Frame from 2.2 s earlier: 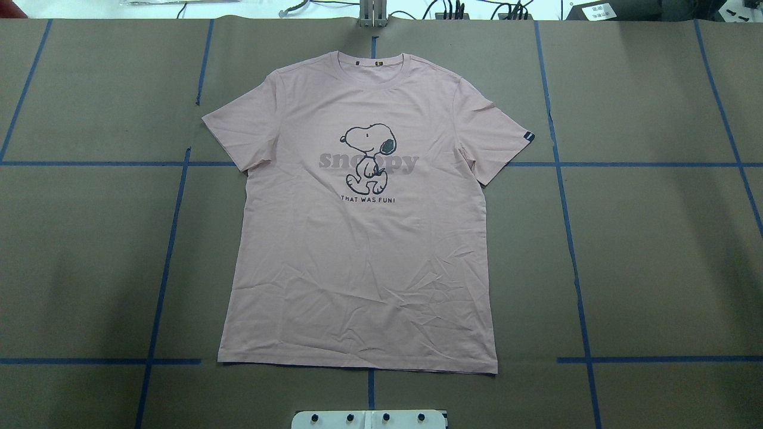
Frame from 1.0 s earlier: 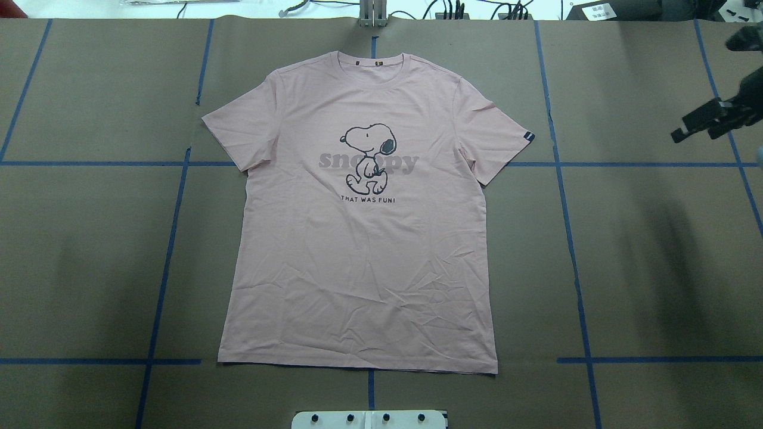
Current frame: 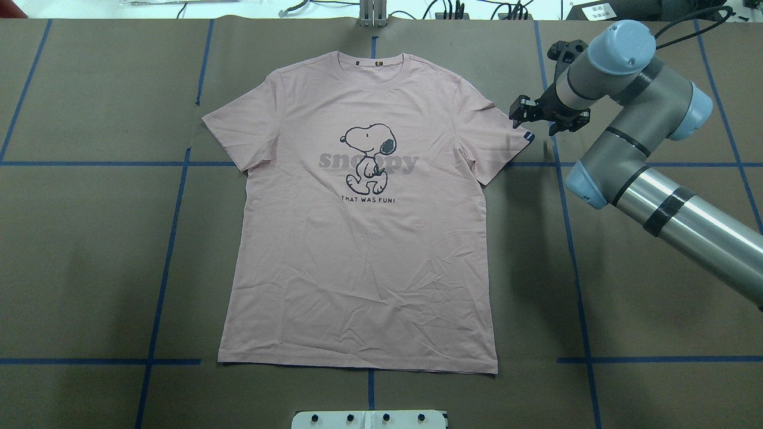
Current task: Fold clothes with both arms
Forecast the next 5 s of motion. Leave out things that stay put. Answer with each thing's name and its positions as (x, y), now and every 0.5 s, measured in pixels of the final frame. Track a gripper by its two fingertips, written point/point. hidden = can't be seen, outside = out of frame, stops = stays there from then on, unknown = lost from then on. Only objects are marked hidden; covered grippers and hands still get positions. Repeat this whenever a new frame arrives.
robot's left gripper: outside outside outside outside outside outside outside/(19, 127) (139, 114)/(179, 114) (183, 119)/(216, 120) (196, 122)/(220, 122) (216, 116)/(217, 116)
robot's right gripper: (515, 125)/(549, 132) (515, 133)/(541, 138) (517, 133)/(531, 136) (509, 125)/(510, 126) (465, 122)/(466, 122) (417, 118)/(422, 119) (382, 104)/(412, 113) (415, 121)/(455, 134) (434, 128)/(474, 142) stops

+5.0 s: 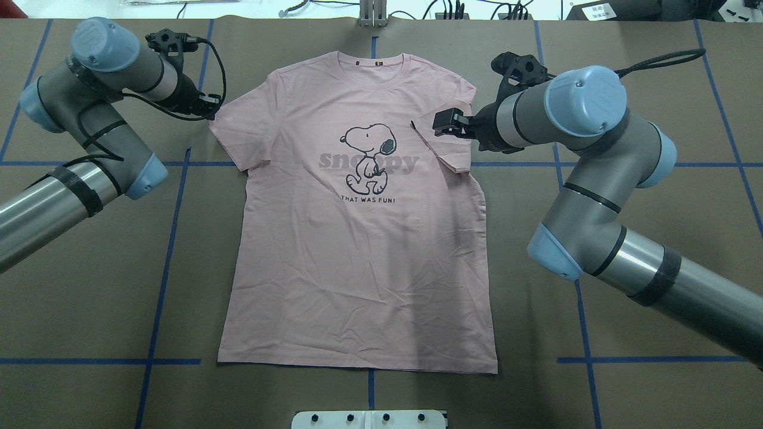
robot's left gripper: (213, 117)/(216, 117) (262, 121)/(262, 121) (289, 114)/(290, 114) (294, 102)/(295, 102) (290, 100)/(318, 93) (265, 136)/(294, 129) (259, 142)/(288, 134) (258, 143)/(287, 135) stops
robot's right gripper: (438, 131)/(478, 145) (438, 131)/(478, 145) (439, 133)/(479, 147) (439, 133)/(478, 147) (429, 146)/(469, 161) (421, 259)/(457, 279) (465, 337)/(498, 357) (479, 356)/(508, 374) (480, 361)/(506, 376) (492, 369)/(493, 369) (486, 372)/(486, 372)

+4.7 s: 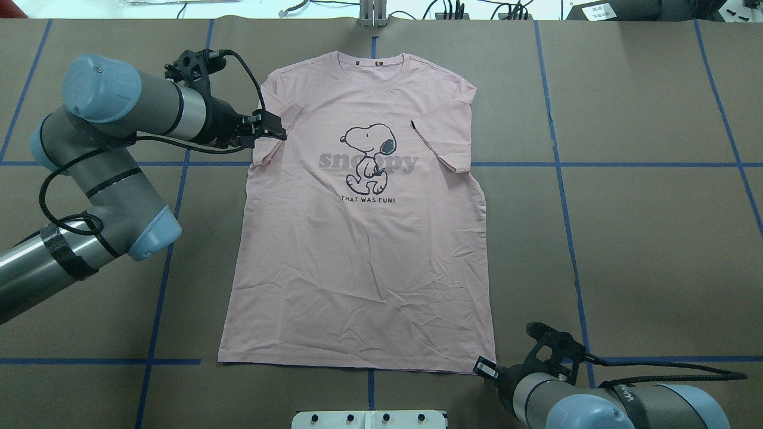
pink Snoopy T-shirt: (364, 217) (364, 217) (364, 217) (362, 220) (363, 220) (363, 220) (366, 228) (371, 242) (373, 238) (367, 200) (361, 180)
robot's left gripper: (256, 143)/(285, 136) (244, 164)/(274, 152) (212, 264)/(243, 250) (219, 355)/(253, 339) (211, 367)/(244, 352) (213, 364)/(237, 353) (230, 358)/(231, 358) (246, 393)/(247, 392) (242, 366)/(242, 366) (246, 214)/(247, 214) (222, 151)/(222, 151)
robot's right gripper: (491, 370)/(492, 370) (483, 371)/(483, 371) (483, 369)/(484, 369) (483, 379)/(484, 380) (483, 375)/(484, 376) (484, 370)/(484, 370) (486, 365)/(487, 365) (516, 370)/(516, 370) (542, 333)/(543, 333) (479, 198)/(479, 199) (486, 120)/(486, 120)

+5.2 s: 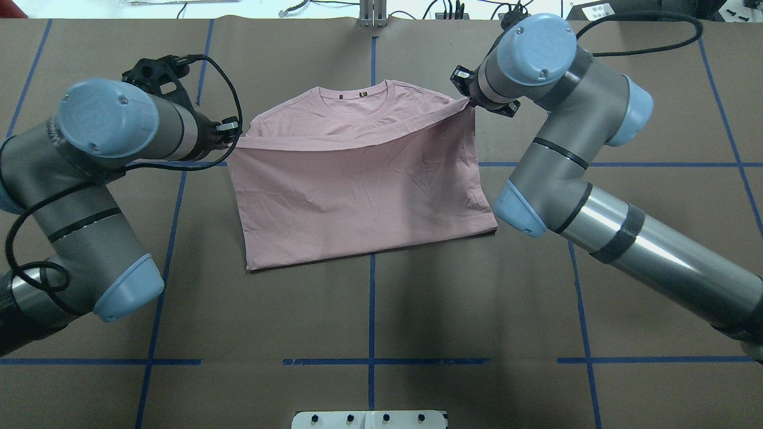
pink Snoopy T-shirt: (359, 176) (363, 170) (365, 165) (366, 164) (366, 163) (366, 163) (366, 163) (366, 163) (366, 163) (373, 172) (409, 218)
robot's left gripper: (223, 144)/(224, 143) (237, 123)/(238, 123) (243, 116)/(243, 116) (245, 115)/(246, 115) (238, 116)/(242, 115) (231, 120)/(238, 117) (232, 123)/(240, 119) (234, 124)/(241, 120) (235, 122)/(242, 118) (235, 121)/(243, 117) (242, 123)/(250, 119)
robot's right gripper: (473, 103)/(474, 103) (465, 95)/(465, 95) (471, 91)/(471, 91) (470, 88)/(471, 88) (459, 88)/(468, 92) (461, 88)/(497, 105) (474, 162)/(509, 184) (481, 191)/(512, 214) (484, 207)/(498, 217) (488, 215)/(488, 215) (515, 269)/(515, 269)

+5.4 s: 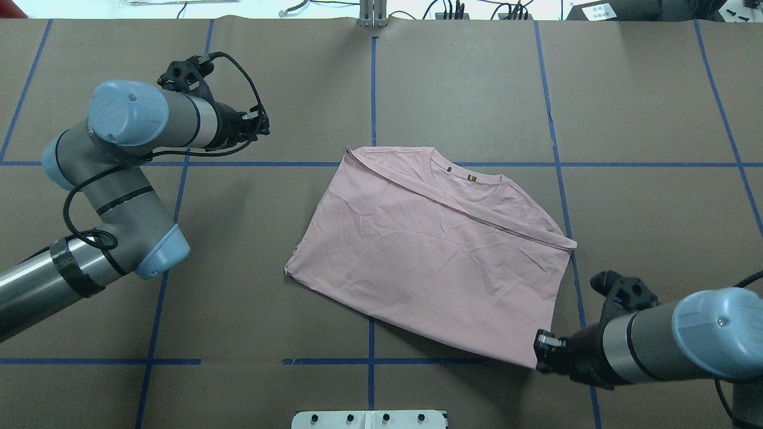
pink Snoopy T-shirt: (436, 251) (461, 296) (463, 306) (463, 306) (463, 306) (463, 306) (463, 306) (463, 306) (441, 297) (400, 258) (365, 219)
robot's left gripper: (258, 136)/(267, 132) (264, 155)/(276, 149) (273, 188)/(287, 179) (284, 255)/(313, 240) (297, 293)/(327, 278) (296, 307)/(326, 293) (302, 309)/(317, 301) (309, 304)/(310, 304) (288, 264)/(289, 264) (279, 164)/(279, 163) (278, 86)/(280, 86)
robot's right gripper: (539, 365)/(540, 365) outside (540, 428)/outside (525, 258)/(561, 287) (524, 220)/(565, 247) (513, 217)/(553, 244) (511, 217)/(552, 244) (512, 218)/(553, 244) (512, 216)/(552, 243) (512, 215)/(552, 242) (498, 209)/(537, 235)

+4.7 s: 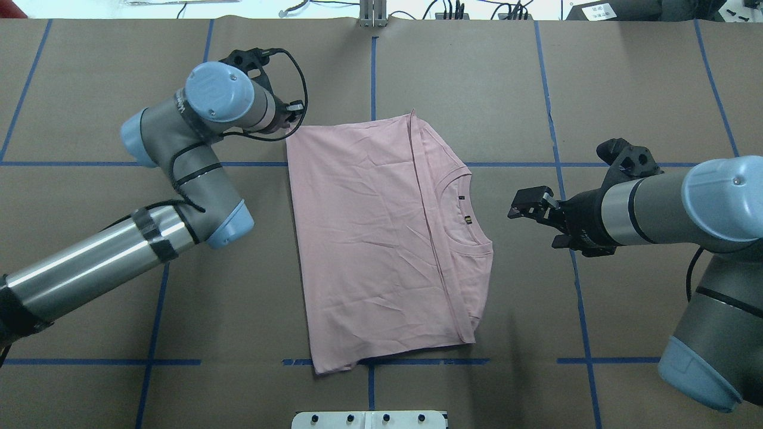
pink Snoopy T-shirt: (384, 240) (354, 207) (351, 204) (351, 204) (351, 204) (351, 204) (351, 203) (353, 204) stops
robot's left gripper: (285, 126)/(286, 126) (275, 78)/(277, 77) (263, 87)/(280, 81) (263, 91)/(281, 84) (265, 95)/(283, 89) (265, 97)/(283, 91) (267, 107)/(285, 100) (281, 200)/(301, 188) (267, 298)/(294, 282) (262, 324)/(288, 309) (271, 325)/(285, 317)
robot's right gripper: (511, 213)/(551, 240) (481, 217)/(521, 242) (414, 262)/(449, 285) (393, 275)/(423, 295) (403, 278)/(429, 296) (411, 284)/(419, 289) (414, 279)/(415, 280) (421, 278)/(423, 279) stops

